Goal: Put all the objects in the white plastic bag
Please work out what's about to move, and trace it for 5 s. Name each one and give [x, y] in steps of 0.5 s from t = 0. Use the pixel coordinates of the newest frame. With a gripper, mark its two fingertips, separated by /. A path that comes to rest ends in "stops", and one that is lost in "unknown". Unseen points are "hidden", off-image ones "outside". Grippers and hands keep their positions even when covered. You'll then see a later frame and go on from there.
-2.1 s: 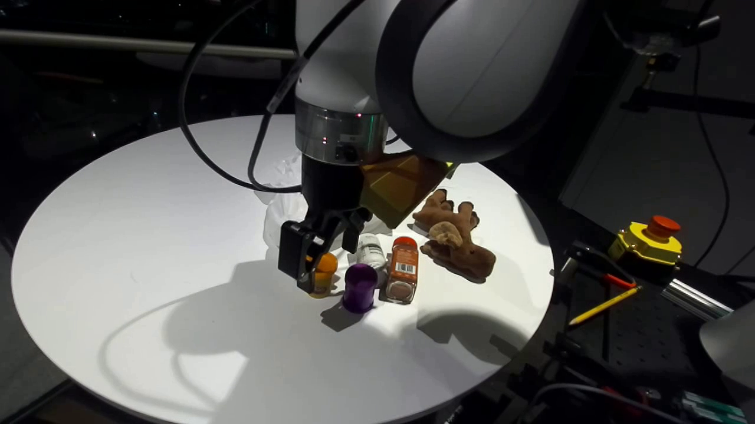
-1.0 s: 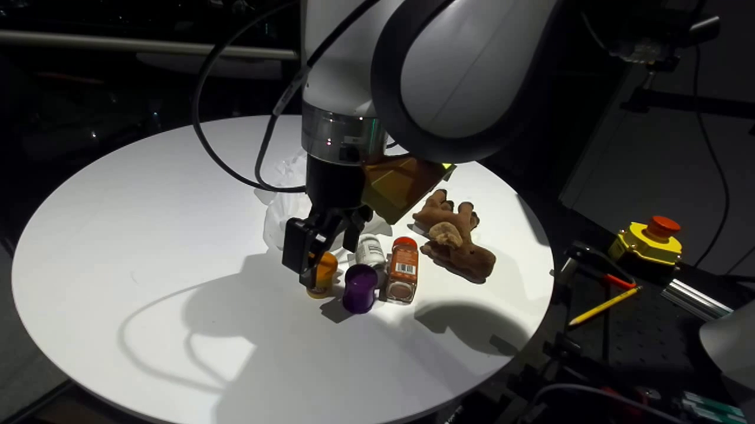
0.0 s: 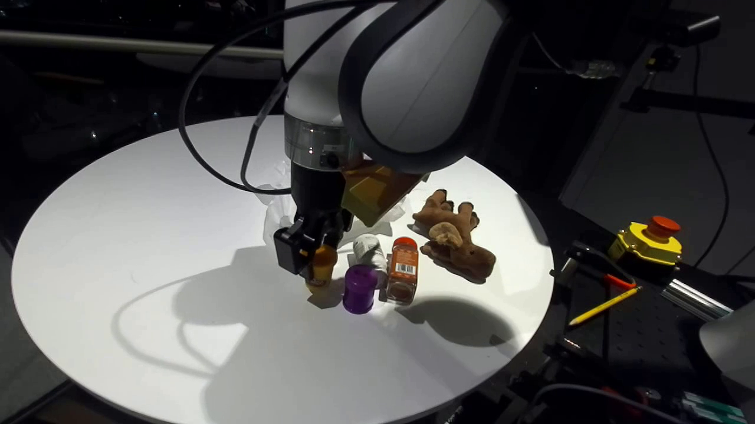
orange-lidded yellow dough tub: [321, 267] [320, 208] [320, 148] [317, 165] [315, 176] [316, 173] [316, 173] hidden hidden [316, 173] [316, 173]
black robot gripper: [308, 277]/[332, 256] [308, 217]/[330, 197] [308, 157]/[329, 138] [304, 170]/[328, 155] [293, 175]/[324, 162] [267, 161]/[314, 147] [274, 203]/[332, 184] [308, 280]/[373, 256] [313, 284]/[380, 263] [317, 288]/[387, 270] [321, 292]/[382, 276]

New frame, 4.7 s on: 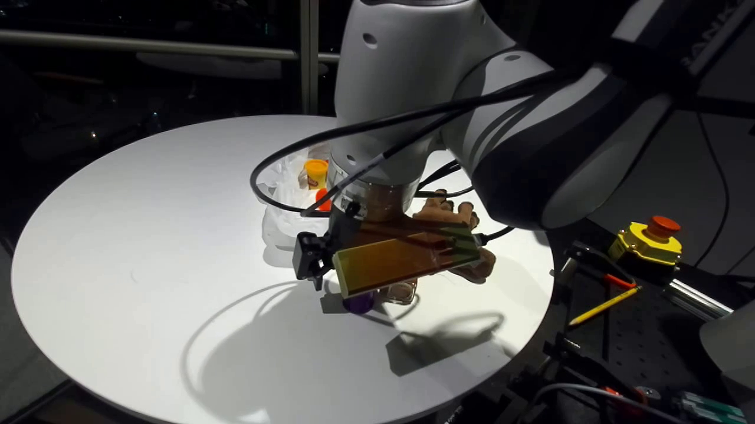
purple dough tub: [360, 289] [353, 291] [347, 292] [326, 239] [319, 175] [310, 156] [300, 166] [290, 176] [292, 180] [296, 183] [297, 185]
black robot gripper: [319, 290]/[389, 272] [323, 293]/[379, 278] [327, 296]/[369, 284] [309, 244]/[345, 235] [304, 177]/[335, 172] [296, 157]/[325, 154] [286, 168]/[315, 164] [277, 178]/[304, 175] [275, 175]/[310, 172] [273, 170]/[317, 168] [276, 167]/[331, 163]

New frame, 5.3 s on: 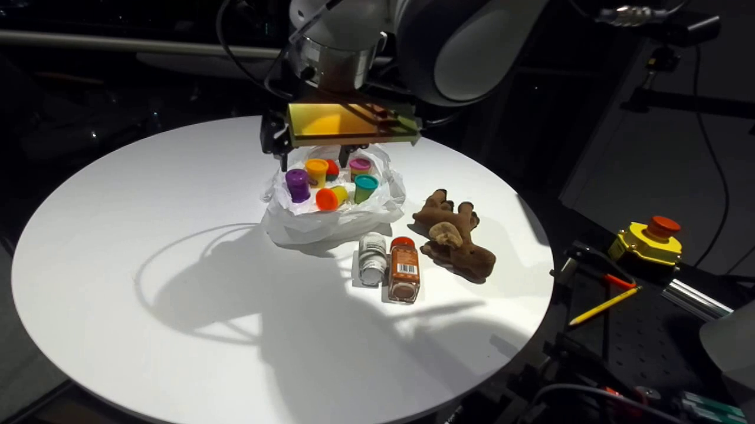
white pill bottle: [373, 259] [373, 259] hidden hidden hidden hidden [347, 265] [340, 256] [334, 247] [328, 239] [330, 240]
black robot gripper: [284, 172]/[343, 166] [313, 256]/[378, 245] [318, 277]/[384, 264] [321, 293]/[389, 277] [316, 287]/[383, 276] [312, 279]/[375, 275] [307, 271]/[368, 273] [305, 262]/[362, 267] [303, 254]/[356, 261] [301, 246]/[351, 256] [304, 245]/[352, 256]

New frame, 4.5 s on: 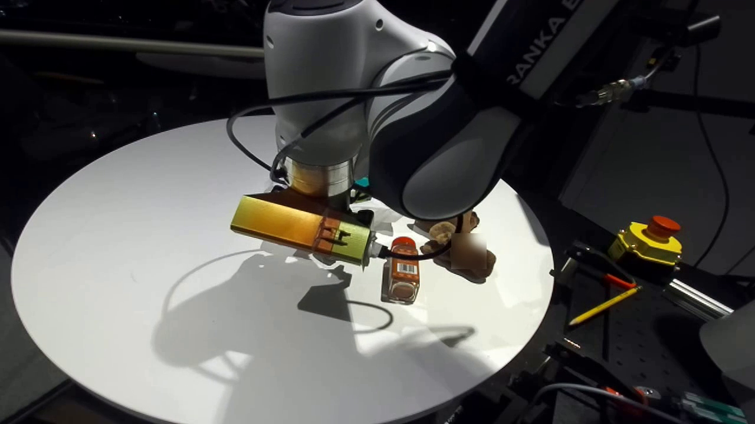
white pill bottle: [328, 239] [330, 240] [332, 240] [334, 241] [334, 241] [330, 238] [312, 215] [298, 171] [284, 141] [302, 156] [307, 183]
black robot gripper: [301, 246]/[350, 256] [304, 245]/[352, 256] [307, 244]/[354, 256] [310, 246]/[354, 258] [313, 252]/[350, 264] [309, 251]/[344, 263] [290, 229]/[324, 241] [269, 173]/[305, 196] [254, 135]/[285, 166] [277, 141]/[301, 176] [284, 167]/[308, 202]

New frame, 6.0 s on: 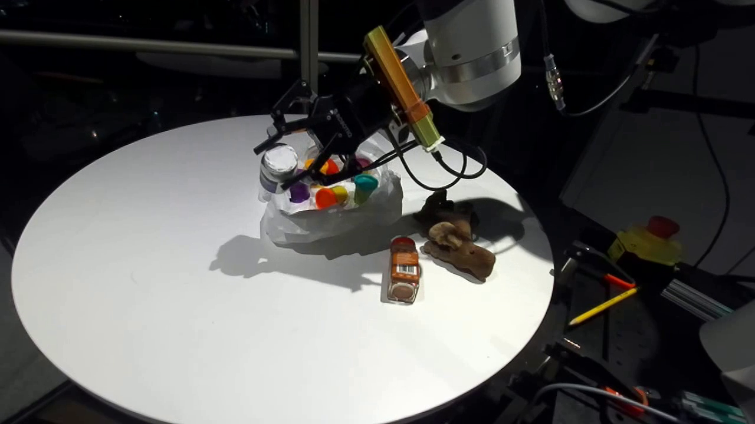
white pill bottle: [278, 168] [277, 173] [277, 178] [293, 189] [295, 187] [292, 182] [290, 177] [295, 182] [293, 198] [298, 202] [295, 219]
black robot gripper: [255, 152]/[282, 187] [252, 160]/[279, 190] [253, 168]/[278, 194] [271, 180]/[296, 204] [273, 176]/[297, 200] [270, 168]/[293, 192] [267, 160]/[289, 184] [274, 166]/[294, 189] [272, 187]/[294, 211] [279, 189]/[310, 215] [278, 162]/[319, 194]

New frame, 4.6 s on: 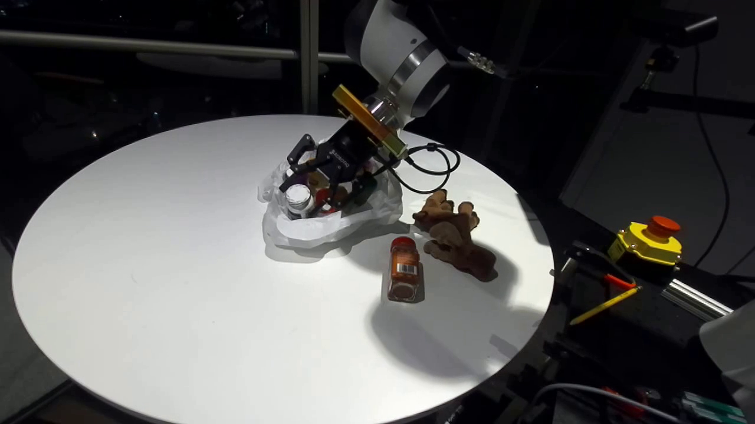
white pill bottle: [300, 203] [294, 223] stops
red-capped spice jar: [403, 270] [403, 270] [403, 270] [403, 270] [403, 270] [403, 270] [403, 270] [403, 270] [403, 269] [396, 264] [367, 231]
black robot gripper: [281, 188]/[314, 216] [277, 155]/[321, 188] [272, 164]/[311, 199] [238, 177]/[299, 206] [267, 159]/[344, 158] [327, 192]/[396, 185] [387, 225]/[448, 213] [389, 242]/[453, 238] [379, 265]/[430, 264] [377, 264]/[412, 260] [350, 232]/[384, 228]

